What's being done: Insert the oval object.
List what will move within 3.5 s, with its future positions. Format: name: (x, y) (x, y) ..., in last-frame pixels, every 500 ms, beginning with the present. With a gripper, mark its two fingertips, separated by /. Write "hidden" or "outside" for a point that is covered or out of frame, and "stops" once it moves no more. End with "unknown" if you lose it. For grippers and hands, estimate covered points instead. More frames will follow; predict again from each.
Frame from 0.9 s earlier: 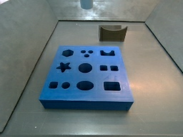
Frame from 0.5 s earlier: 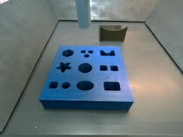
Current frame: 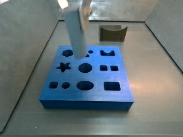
light blue oval peg: (75, 34) (75, 57) (77, 60) (78, 64) (78, 68) (78, 73) (80, 80) (82, 86)
gripper: (85, 29)/(70, 27) (82, 55)/(72, 50) (80, 61)/(73, 53) (83, 65)/(79, 55) (86, 68)/(83, 57) (82, 75)/(85, 63) (89, 81)/(95, 71) (85, 87)/(90, 76)

